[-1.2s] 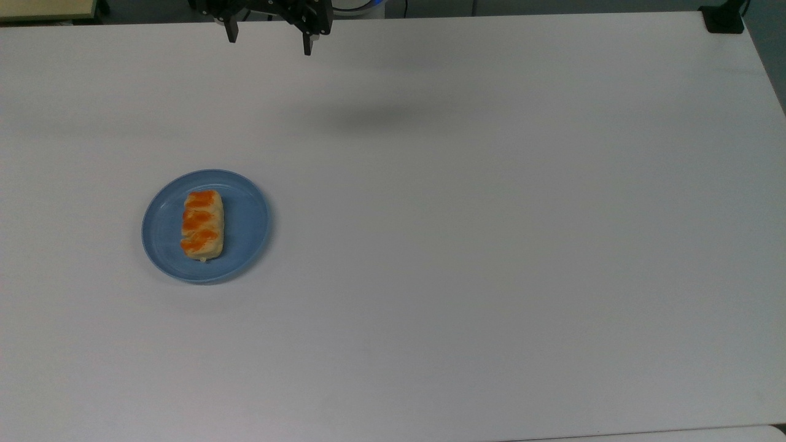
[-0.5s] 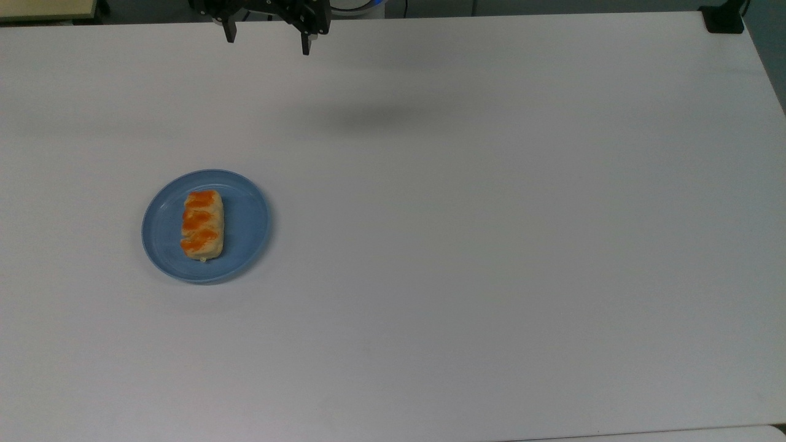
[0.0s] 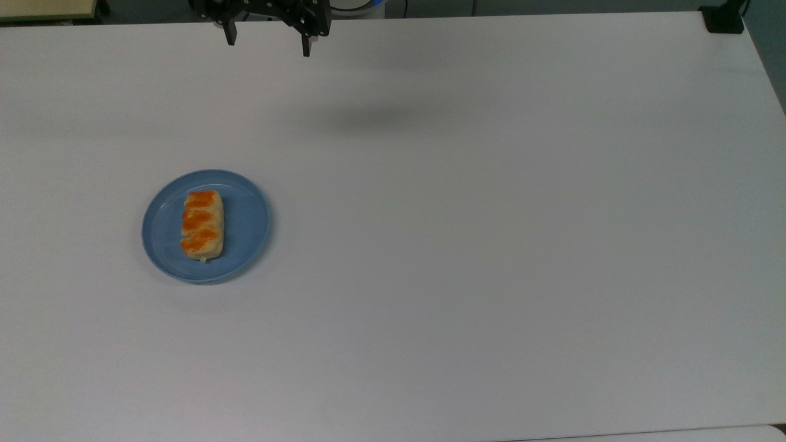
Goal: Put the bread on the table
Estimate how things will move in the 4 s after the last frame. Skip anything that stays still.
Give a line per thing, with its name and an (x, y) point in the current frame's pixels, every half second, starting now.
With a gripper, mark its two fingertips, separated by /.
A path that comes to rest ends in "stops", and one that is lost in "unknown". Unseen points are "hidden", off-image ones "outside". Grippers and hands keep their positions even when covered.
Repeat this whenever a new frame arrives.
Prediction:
golden bread loaf: (203, 225) (203, 225) (203, 225) (203, 225) (202, 225) (209, 224) (259, 220) (341, 220) (366, 226)
gripper: (236, 40)/(303, 50) (193, 115)/(257, 120) (166, 190)/(223, 193) (173, 211)/(229, 214) (171, 223)/(223, 226) (202, 233)/(230, 234) (236, 213)/(265, 214) (339, 218)/(370, 219) (325, 219)/(380, 223)

